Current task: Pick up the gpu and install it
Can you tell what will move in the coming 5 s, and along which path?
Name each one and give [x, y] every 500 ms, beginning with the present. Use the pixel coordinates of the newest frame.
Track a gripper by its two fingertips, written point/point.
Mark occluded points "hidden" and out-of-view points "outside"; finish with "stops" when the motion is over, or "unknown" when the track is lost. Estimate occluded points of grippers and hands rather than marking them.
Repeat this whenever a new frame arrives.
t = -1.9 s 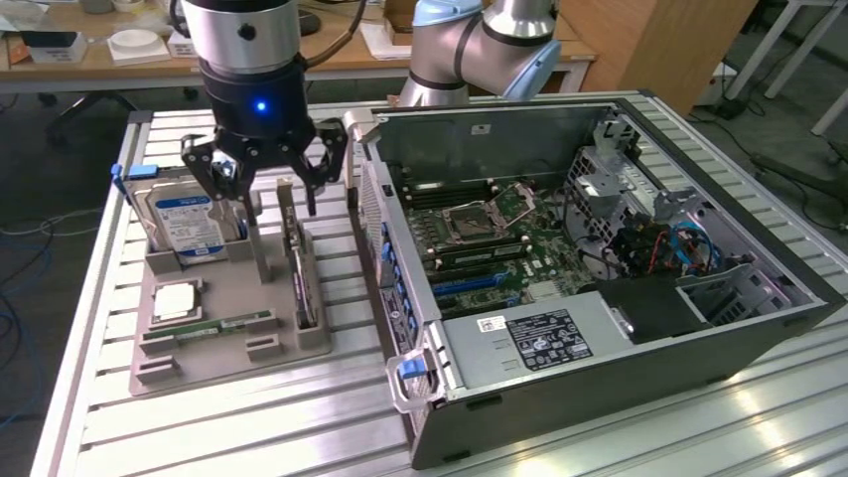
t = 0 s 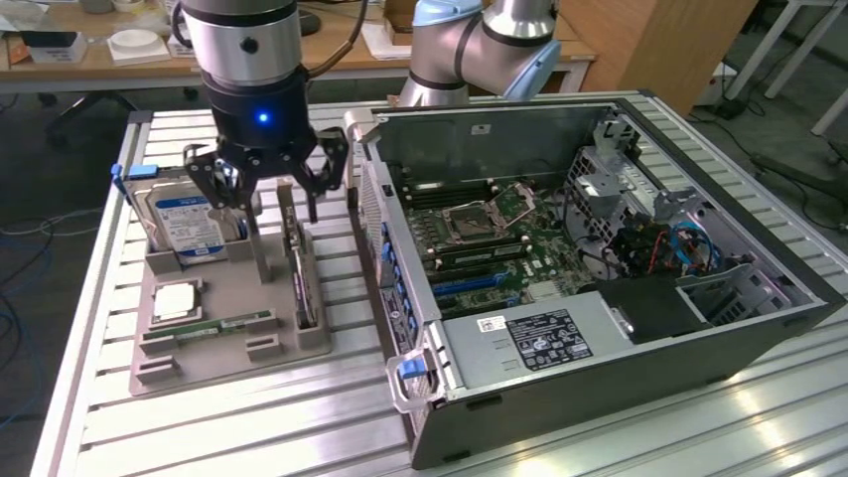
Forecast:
gripper: [310, 219]/[256, 229] [310, 221]/[257, 231] [311, 223]/[258, 232] [312, 224]/[259, 234] [312, 226]/[259, 235] [312, 228]/[260, 237] [313, 229]/[260, 239] [313, 231]/[261, 241] stops

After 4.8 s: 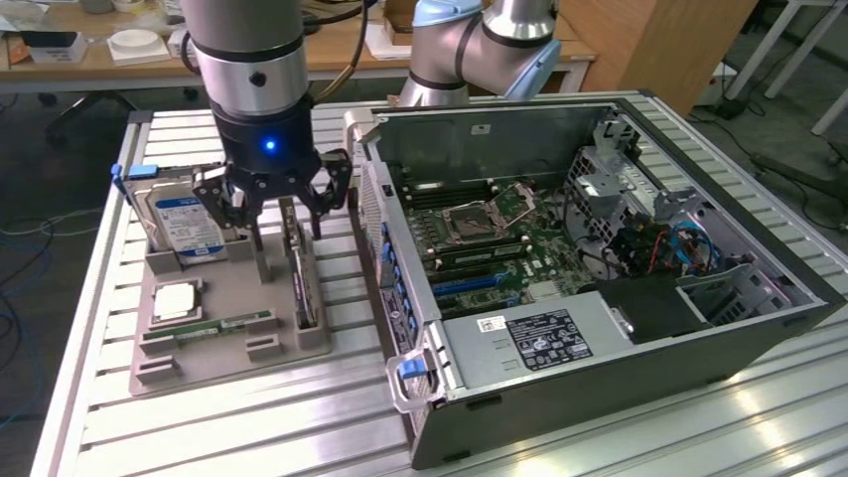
gripper: [314, 236]/[262, 246] [314, 238]/[262, 248] [314, 239]/[262, 249] [314, 241]/[263, 251] [315, 247]/[264, 257] [315, 249]/[265, 259] [316, 250]/[265, 260] [317, 252]/[266, 262] [317, 255]/[267, 265] stops

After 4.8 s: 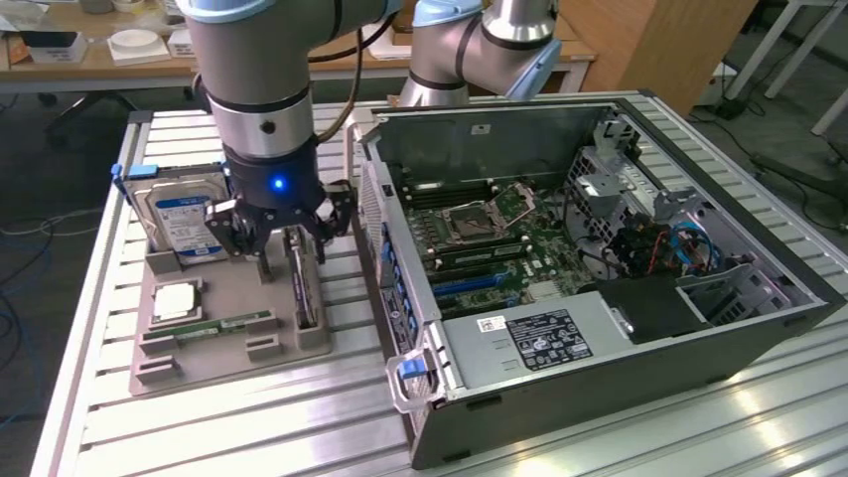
gripper: [318, 260]/[268, 270] [318, 263]/[269, 273] [319, 266]/[270, 274] [320, 267]/[271, 275] [321, 268]/[272, 277] [321, 270]/[273, 279] [321, 272]/[273, 281] stops

